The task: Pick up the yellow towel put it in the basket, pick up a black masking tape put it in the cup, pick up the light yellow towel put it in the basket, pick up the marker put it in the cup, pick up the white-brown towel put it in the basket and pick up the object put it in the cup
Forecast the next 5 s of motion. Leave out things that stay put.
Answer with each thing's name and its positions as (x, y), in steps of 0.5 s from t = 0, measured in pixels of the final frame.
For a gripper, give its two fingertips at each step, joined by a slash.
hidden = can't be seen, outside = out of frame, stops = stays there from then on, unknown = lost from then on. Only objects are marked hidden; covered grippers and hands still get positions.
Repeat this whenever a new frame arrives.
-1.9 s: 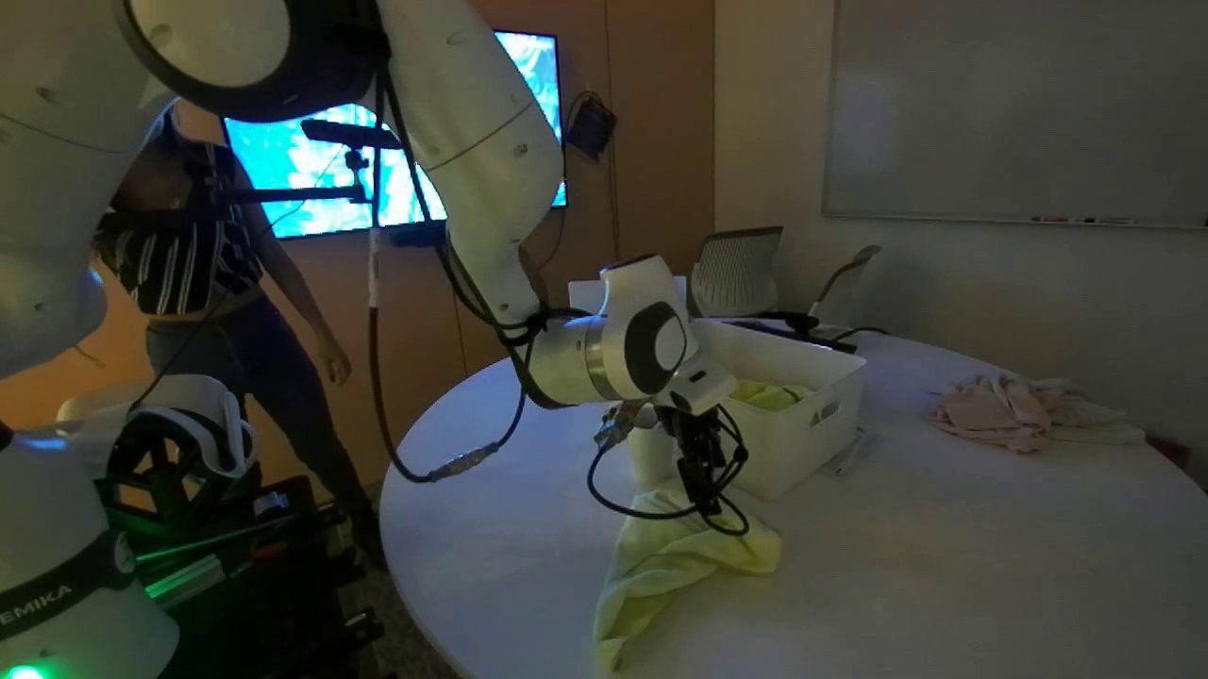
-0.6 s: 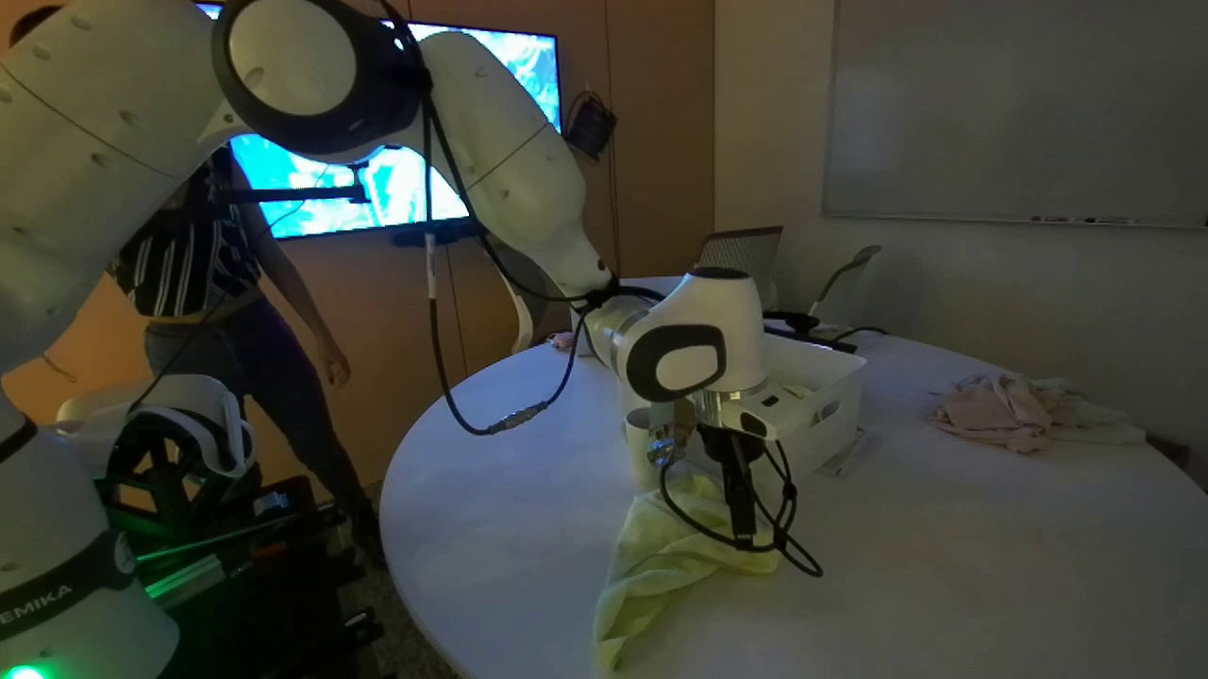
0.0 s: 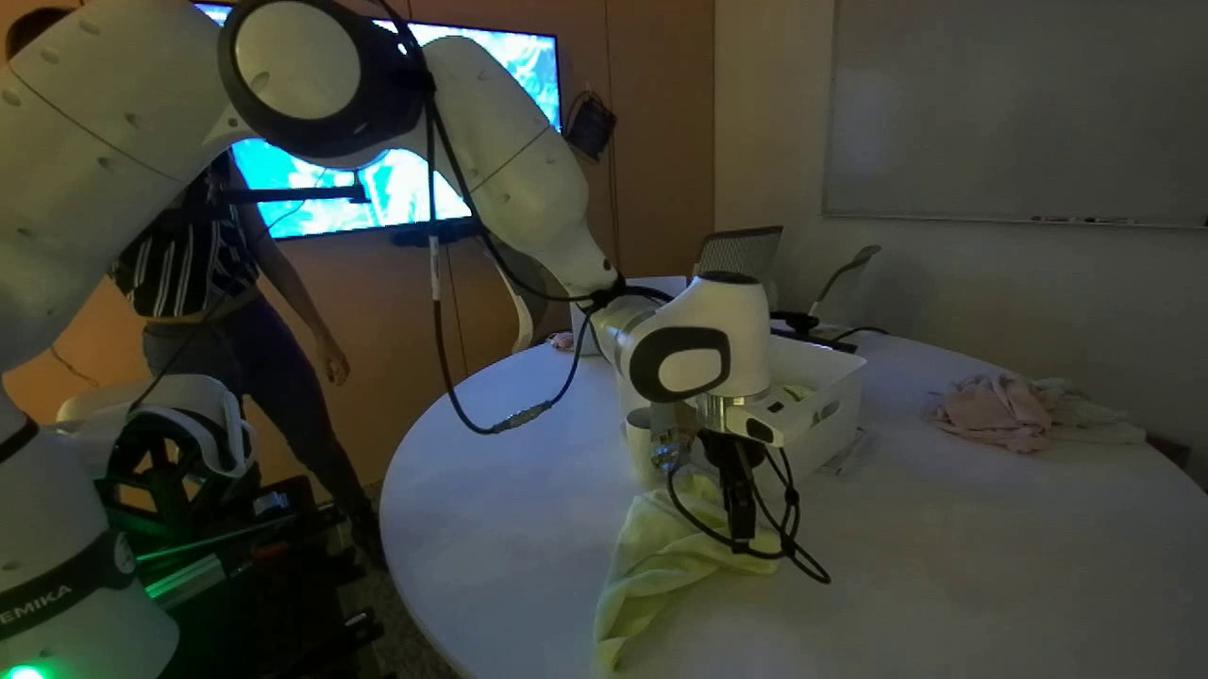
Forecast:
yellow towel: (670, 558) (673, 556) (692, 551) (730, 509) (744, 456) (726, 422) (688, 387) (667, 347) (681, 315) (704, 276) (727, 257)
gripper: (742, 553)/(734, 523) (731, 540)/(730, 536) (749, 509)/(748, 507) (774, 422)/(773, 420) (757, 348)/(756, 347) (733, 316)/(732, 315) (703, 274)/(702, 273) (682, 222)/(682, 221) (699, 185)/(698, 184) (715, 148)/(715, 148) (734, 139)/(734, 138)

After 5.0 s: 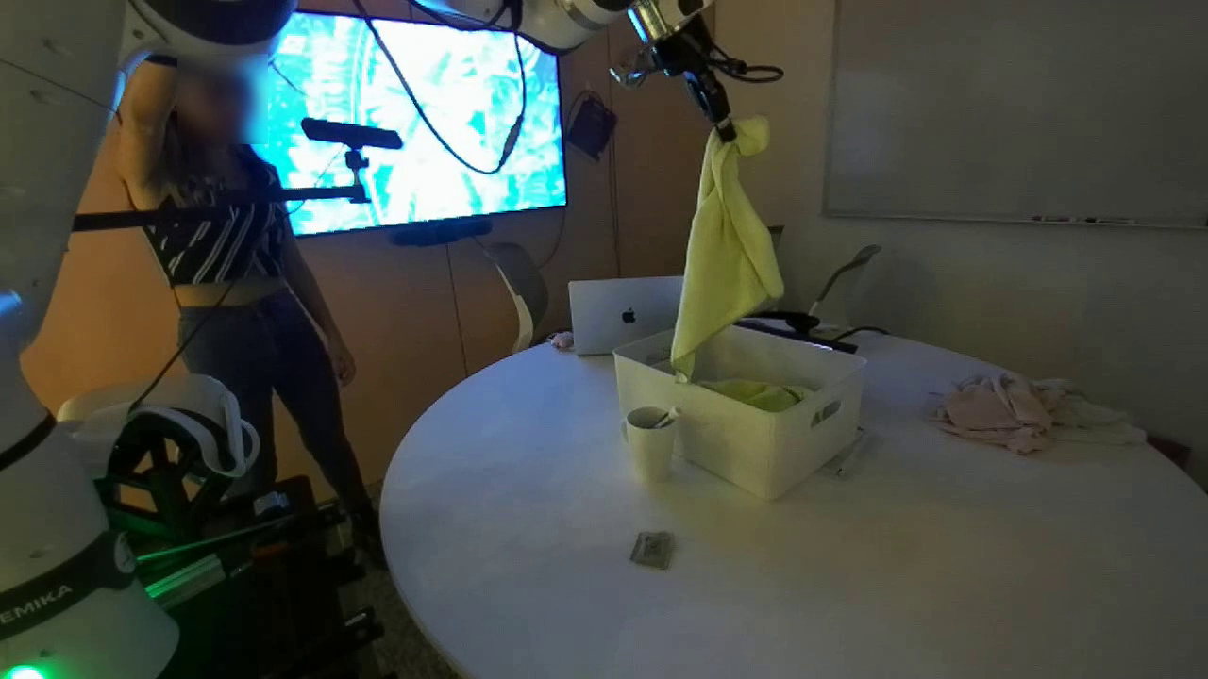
yellow towel: (727, 257) (720, 290) (730, 327) (742, 365) (751, 392) stops
gripper: (734, 139)/(734, 138) (743, 173)/(742, 172) (755, 206)/(746, 198) (779, 230)/(768, 219) (774, 309)/(769, 291) (732, 420)/(734, 391) (638, 471)/(644, 440) (597, 486)/(597, 455) (607, 519)/(597, 485) (618, 542)/(601, 506) (632, 544)/(610, 509)

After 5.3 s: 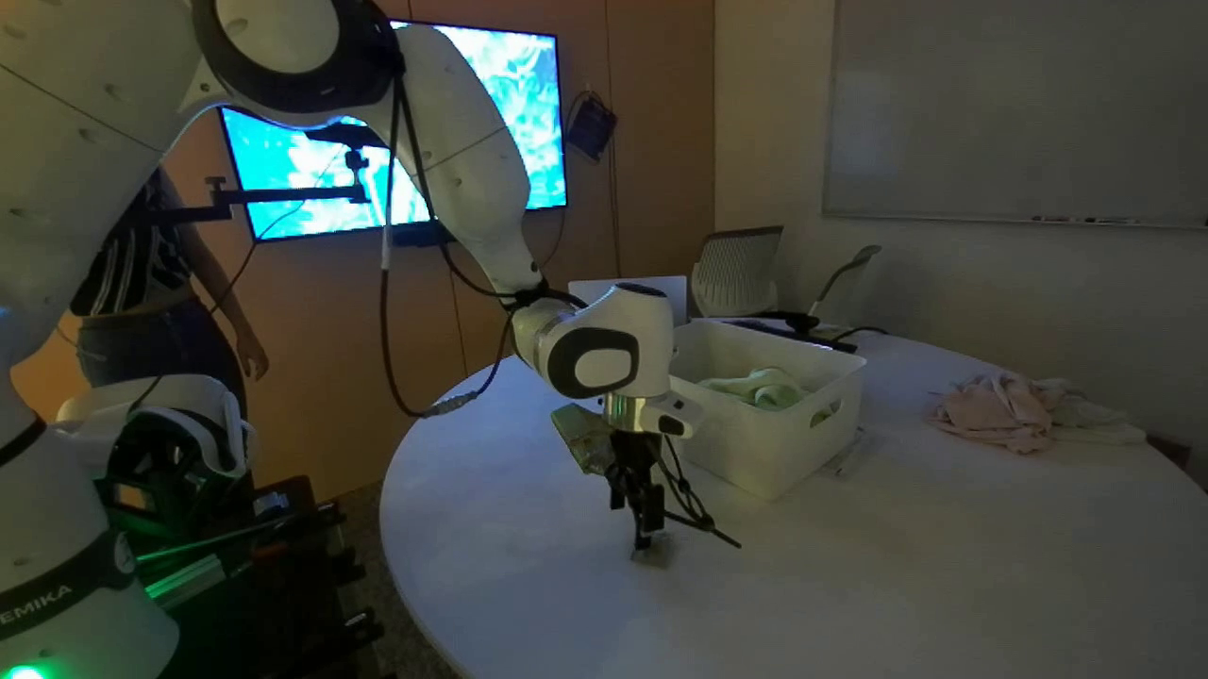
small dark packet: (653, 549) (653, 549) (654, 549) (656, 549) (654, 545) (653, 533) (653, 529) (651, 514) (637, 476) (610, 428) (594, 396)
gripper: (643, 547)/(618, 511) (658, 551)/(630, 514) (665, 563)/(635, 525) (671, 567)/(640, 528) (667, 562)/(642, 531) (656, 548)/(649, 540) (654, 546)/(650, 541) (653, 534)/(649, 529) (639, 495)/(635, 492) (615, 446)/(611, 443) (600, 412)/(596, 410)

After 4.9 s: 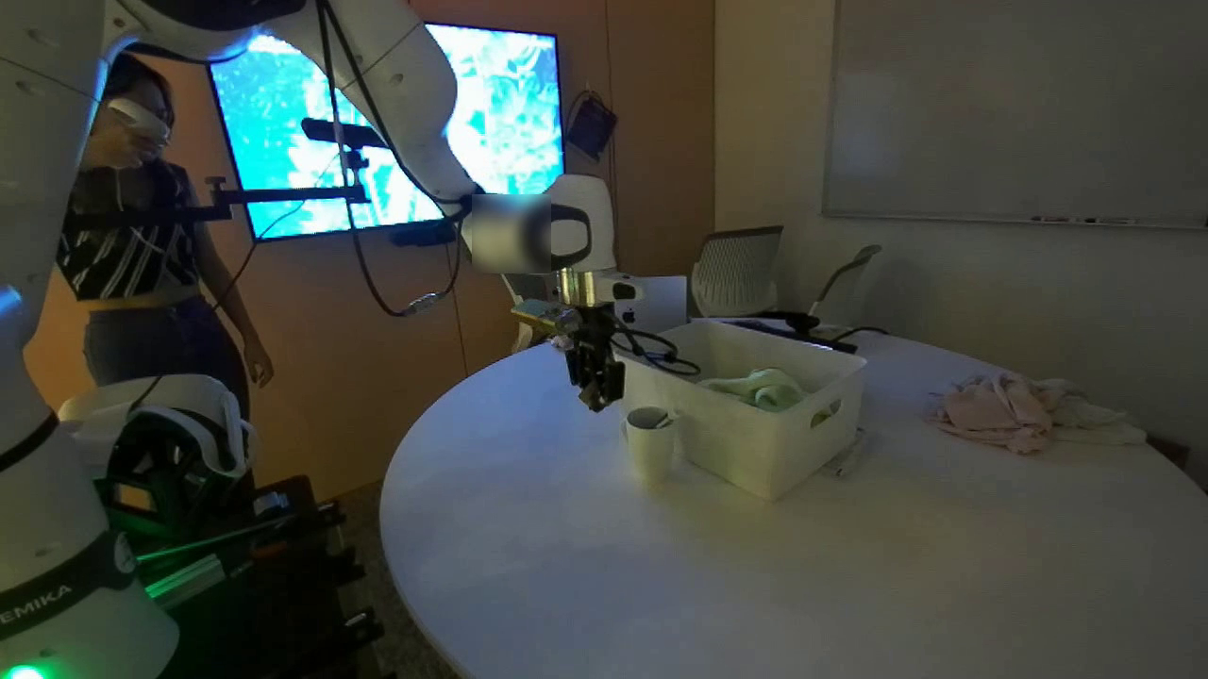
small dark packet: (595, 398) (593, 384) (602, 381) (614, 385) (627, 390) (635, 399) (645, 415) stops
gripper: (601, 415)/(597, 413) (599, 400)/(595, 398) (609, 397)/(605, 396) (621, 401)/(617, 399) (634, 405)/(630, 403) (640, 407)/(636, 406) (650, 410)/(633, 404) (653, 399)/(621, 387) (592, 356)/(567, 344) (517, 322)/(505, 307) (490, 306)/(485, 286)

